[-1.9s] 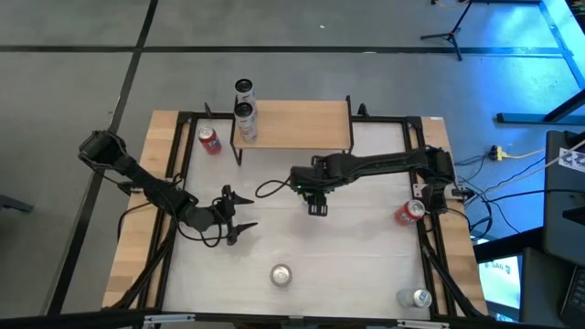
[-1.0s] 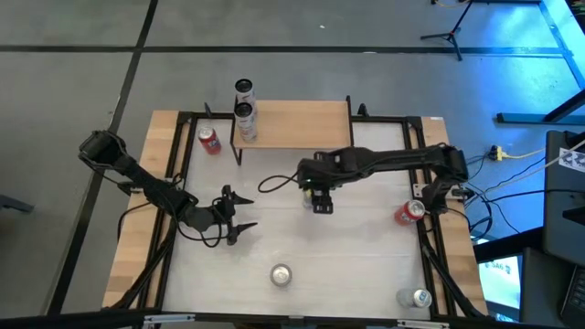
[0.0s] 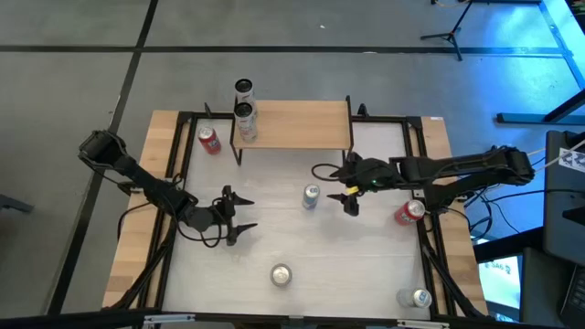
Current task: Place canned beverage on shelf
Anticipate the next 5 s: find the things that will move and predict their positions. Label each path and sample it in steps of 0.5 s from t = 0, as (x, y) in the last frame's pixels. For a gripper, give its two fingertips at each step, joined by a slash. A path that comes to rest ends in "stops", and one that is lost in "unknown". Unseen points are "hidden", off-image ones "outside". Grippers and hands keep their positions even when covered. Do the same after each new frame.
slim blue and silver can: (311, 196) (311, 196) (311, 196) (311, 196) (308, 194) (302, 186) (296, 179) (292, 143) (284, 120) (276, 116) (274, 114)
robot's right gripper: (327, 195)/(330, 177) (317, 195)/(320, 176) (308, 200)/(310, 181) (307, 198)/(310, 180) (306, 198)/(310, 181) (307, 195)/(309, 182) (295, 183)/(297, 169) (292, 142)/(296, 127) (279, 121)/(284, 108) (271, 111)/(277, 99) (271, 107)/(276, 96)

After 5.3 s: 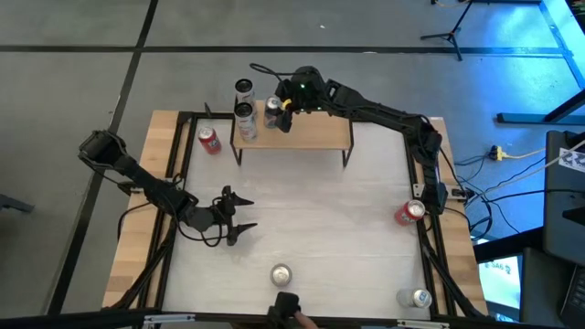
robot's right gripper: (268, 110)/(274, 97) (265, 107)/(273, 91) (282, 111)/(289, 93) (329, 173)/(335, 155) (358, 219)/(364, 203) (376, 255)/(386, 243) (393, 282)/(408, 274) (409, 295)/(426, 290) (409, 300)/(427, 294) (409, 302)/(425, 296) (407, 297)/(422, 292)

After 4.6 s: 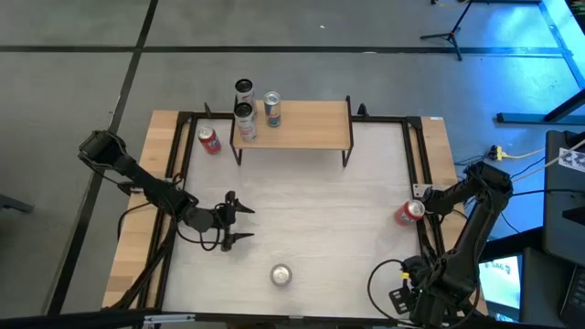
slim light blue can: hidden hidden hidden (392, 293) hidden hidden hidden hidden (303, 201) (293, 204) (282, 207)
robot's left gripper: (255, 213)/(254, 234) (255, 213)/(254, 234) (255, 213)/(254, 234) (255, 213)/(254, 234) (255, 213)/(254, 234) (255, 213)/(254, 234) (256, 213)/(256, 234) (257, 211)/(257, 232) (260, 199)/(261, 220) stops
robot's right gripper: (410, 301)/(424, 296) (406, 292)/(420, 287) (404, 283)/(417, 279) (398, 269)/(411, 264) (380, 291)/(401, 284) (365, 289)/(383, 279) (353, 276)/(363, 266) (326, 209)/(334, 199) (295, 204)/(297, 192) (281, 210)/(281, 197) (278, 216)/(277, 199)

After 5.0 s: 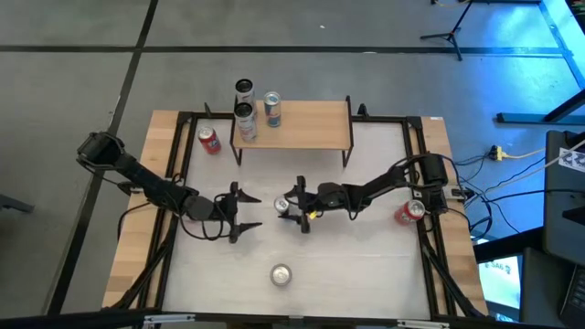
slim light blue can: (282, 207) (288, 207) (289, 209) hidden hidden hidden (278, 155) (273, 127) stops
robot's left gripper: (262, 202)/(262, 223) (265, 199)/(266, 220) (280, 195)/(281, 217) (296, 194)/(294, 215) (295, 198)/(293, 216) (295, 191)/(294, 205) (279, 136)/(284, 150) (271, 113)/(280, 124) stops
robot's right gripper: (278, 216)/(277, 199) (285, 219)/(283, 197) (300, 201)/(303, 177) (301, 207)/(302, 183) stops

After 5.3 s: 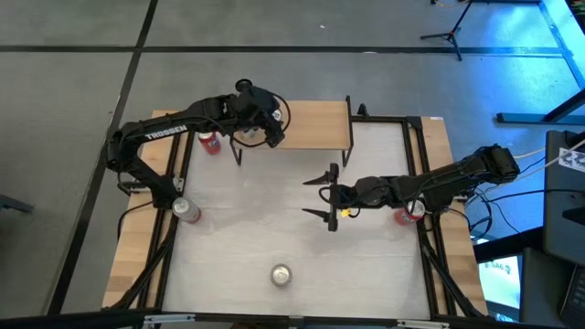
robot's left gripper: (272, 108)/(282, 121) (271, 108)/(281, 121) (269, 106)/(280, 122) (268, 111)/(278, 130) (233, 138)/(243, 156) (220, 162)/(228, 179) (206, 190)/(213, 207) (184, 193)/(196, 206) (175, 198)/(187, 211) (177, 201)/(185, 212) (189, 203)/(194, 212)

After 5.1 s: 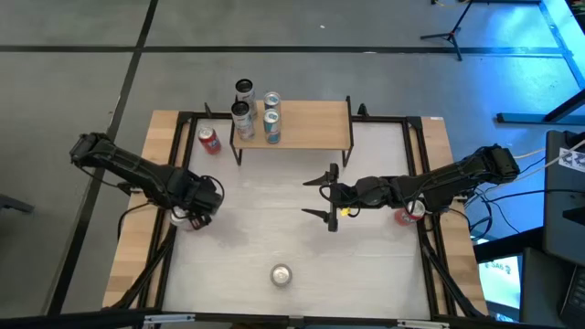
white and pink can: (185, 219) (185, 219) (185, 219) (185, 219) (185, 219) (185, 219) (183, 219) hidden (213, 212) (235, 210) (266, 208)
robot's left gripper: (192, 203)/(197, 211) (207, 183)/(215, 200) (209, 182)/(217, 201) (206, 180)/(215, 198) (208, 188)/(217, 207) (182, 194)/(195, 213) (173, 202)/(186, 222) (173, 209)/(185, 228) (186, 211)/(193, 225) (219, 195)/(226, 211) (259, 197)/(261, 214)
robot's right gripper: (301, 208)/(303, 184) (301, 208)/(303, 184) (301, 208)/(303, 184) (301, 208)/(303, 184) (301, 208)/(303, 184) (301, 208)/(303, 184) (301, 208)/(303, 184) (301, 208)/(303, 184) (301, 206)/(303, 183) (308, 225)/(308, 202) (311, 232)/(313, 211)

